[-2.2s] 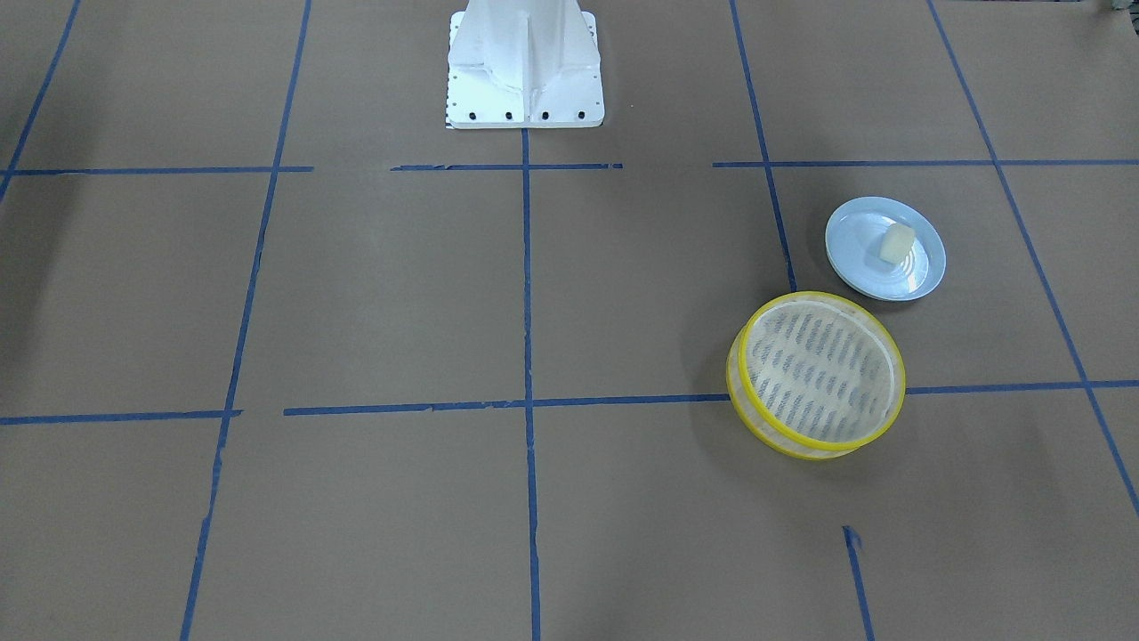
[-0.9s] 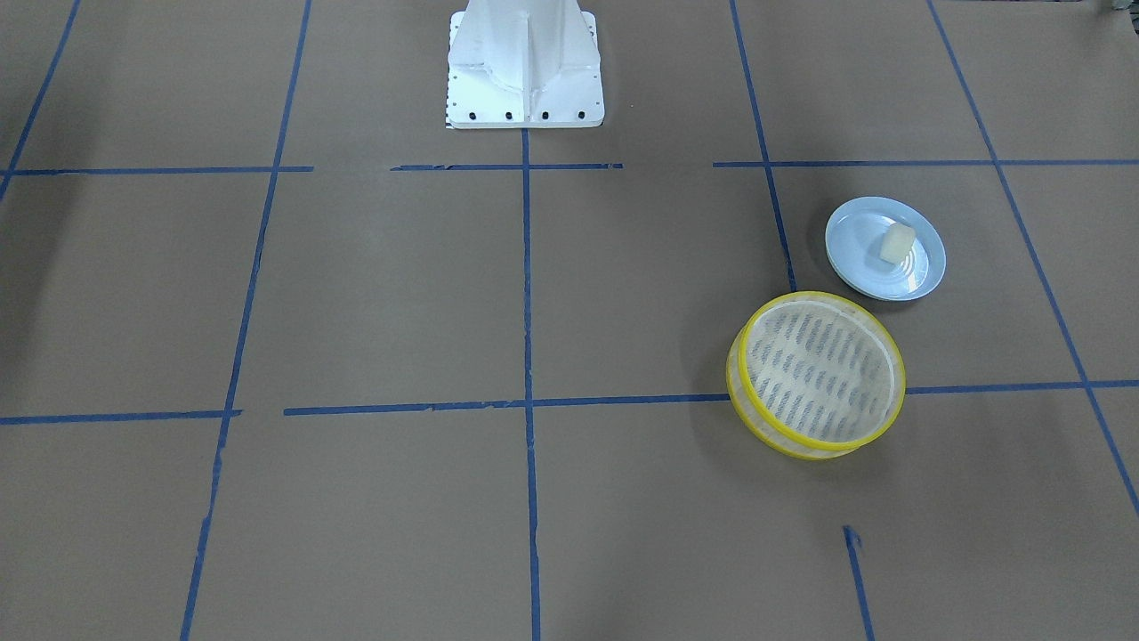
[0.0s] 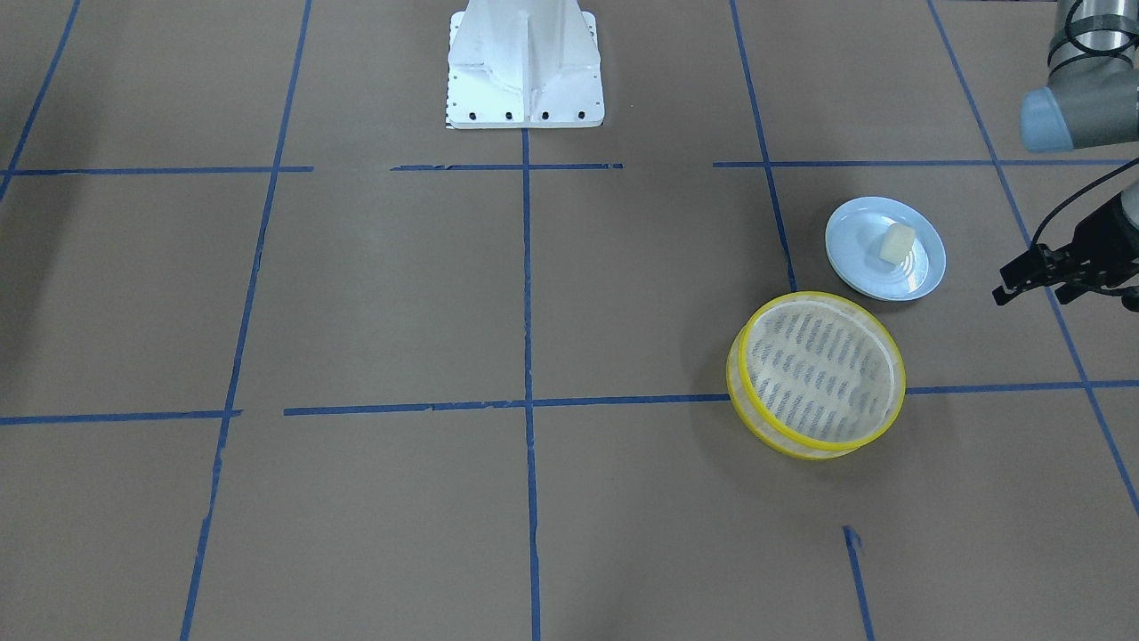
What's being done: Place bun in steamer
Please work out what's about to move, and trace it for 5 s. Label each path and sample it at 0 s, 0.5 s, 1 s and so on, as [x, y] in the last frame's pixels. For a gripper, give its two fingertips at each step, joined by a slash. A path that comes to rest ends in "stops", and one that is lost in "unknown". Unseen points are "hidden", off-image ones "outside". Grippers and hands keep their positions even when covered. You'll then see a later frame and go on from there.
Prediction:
white bun: [897, 244] [897, 244] [897, 244] [897, 244] [897, 244] [897, 244] [896, 244] [894, 244] [891, 249] [887, 275] [873, 301]
robot's left gripper: [1059, 298]/[1000, 298] [966, 283]/[909, 281] [934, 259]/[878, 249] [924, 257]/[868, 245] [923, 256]/[872, 245] [918, 255]/[873, 246] [907, 252]/[869, 245] [894, 251]/[877, 248] [883, 246]/[868, 243] [886, 264]/[872, 262] [864, 310]/[851, 311]

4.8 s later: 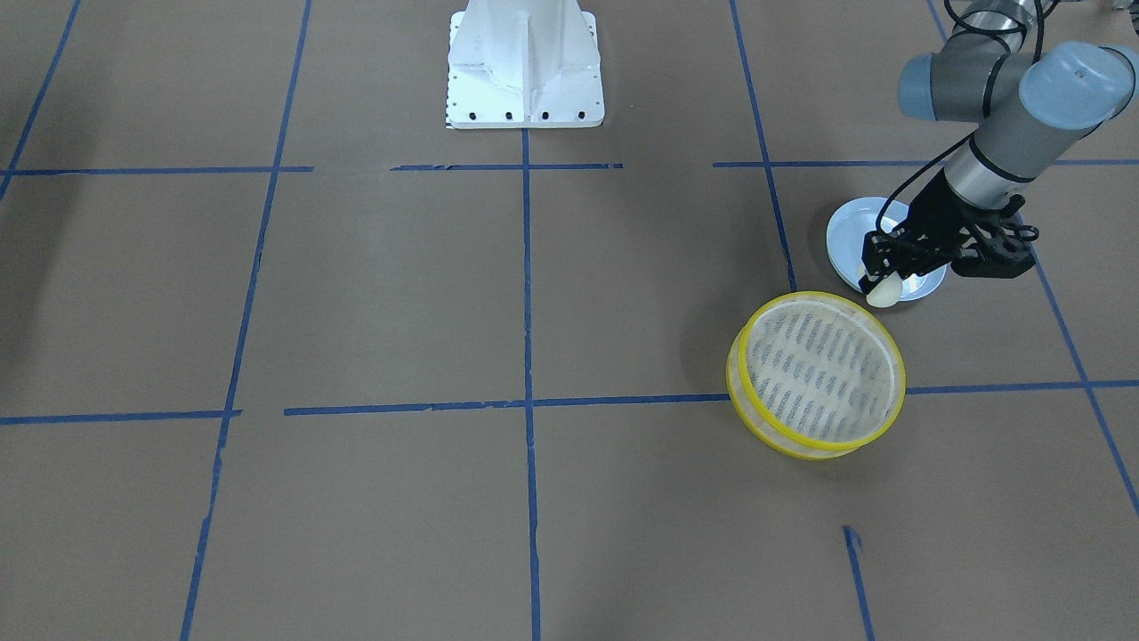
white bun: [885, 288] [861, 314] [838, 340] [816, 363] [811, 361] stops
robot's left gripper: [877, 289]/[864, 289] [846, 338]/[833, 339] [827, 361]/[813, 363] [814, 363]/[798, 365] [815, 360]/[792, 364] [824, 356]/[785, 363] [829, 356]/[787, 363] [871, 360]/[812, 367] [1021, 336]/[952, 335] outside outside

